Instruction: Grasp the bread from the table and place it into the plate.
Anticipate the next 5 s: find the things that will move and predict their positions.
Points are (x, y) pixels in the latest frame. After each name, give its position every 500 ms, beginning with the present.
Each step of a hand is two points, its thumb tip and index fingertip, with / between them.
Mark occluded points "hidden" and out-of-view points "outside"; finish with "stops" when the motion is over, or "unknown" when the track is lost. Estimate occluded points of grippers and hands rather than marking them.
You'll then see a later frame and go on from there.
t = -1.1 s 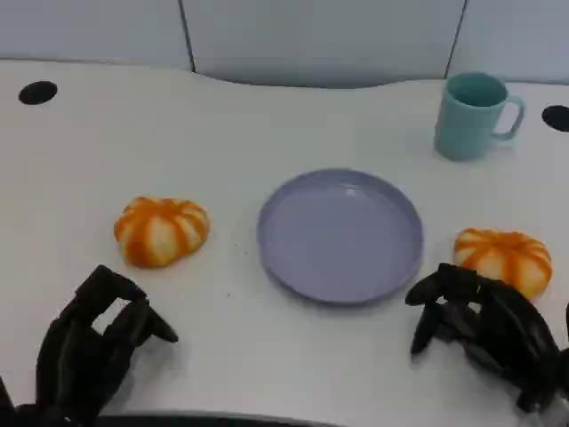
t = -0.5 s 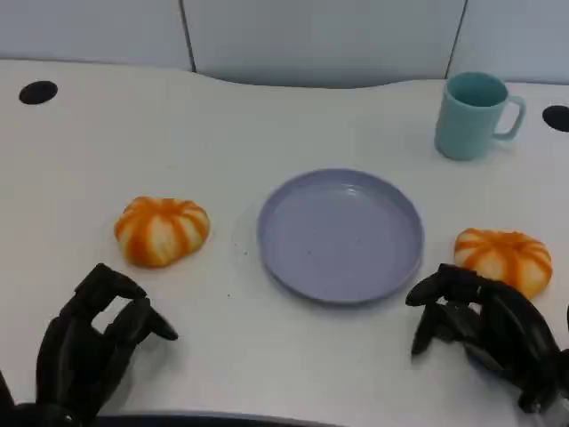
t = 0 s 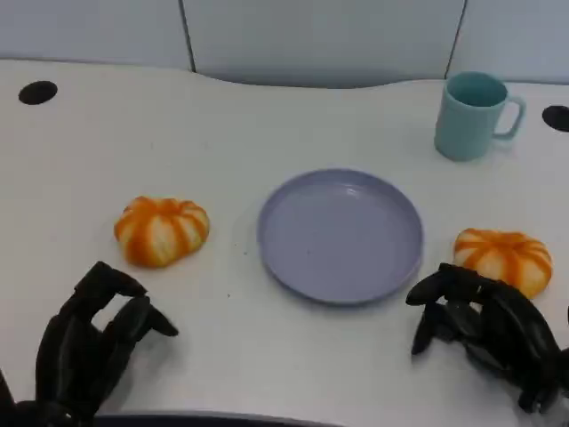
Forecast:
orange-striped bread roll: (161, 231) (161, 231) (161, 231) (161, 231) (161, 231) (160, 233) (159, 236) (158, 240) (170, 228) (203, 194) (244, 180)
left robot hand: (176, 333)/(145, 292) (183, 303)/(178, 239) (176, 281)/(189, 188) (171, 267)/(183, 179) (174, 260)/(176, 195) (175, 257)/(171, 207) (172, 262)/(170, 213) (169, 267)/(168, 219) (179, 257)/(180, 209) (207, 226)/(211, 176) (242, 214)/(251, 163)

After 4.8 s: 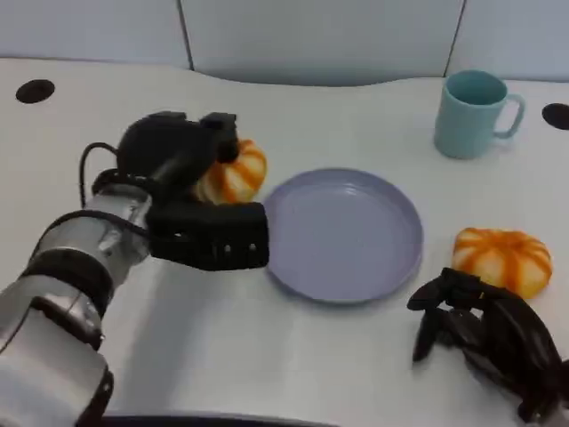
orange-striped bread roll: (222, 173) (277, 190) (321, 206) (332, 229) (338, 244) stops
left robot hand: (224, 207)/(229, 157) (270, 224)/(284, 173) (308, 238)/(327, 189) (320, 246)/(338, 183) (327, 248)/(347, 178) (317, 208)/(341, 146) (297, 187)/(295, 117) (237, 210)/(250, 149) (221, 267)/(213, 210) (209, 311)/(189, 256) (203, 337)/(186, 279)
right robot hand: (416, 359)/(410, 306) (409, 358)/(405, 304) (404, 358)/(401, 303) (403, 359)/(398, 303) (402, 359)/(397, 303) (402, 359)/(398, 302) (404, 357)/(397, 301) (405, 354)/(397, 301) (406, 354)/(399, 300) (407, 353)/(402, 299) (408, 353)/(404, 299)

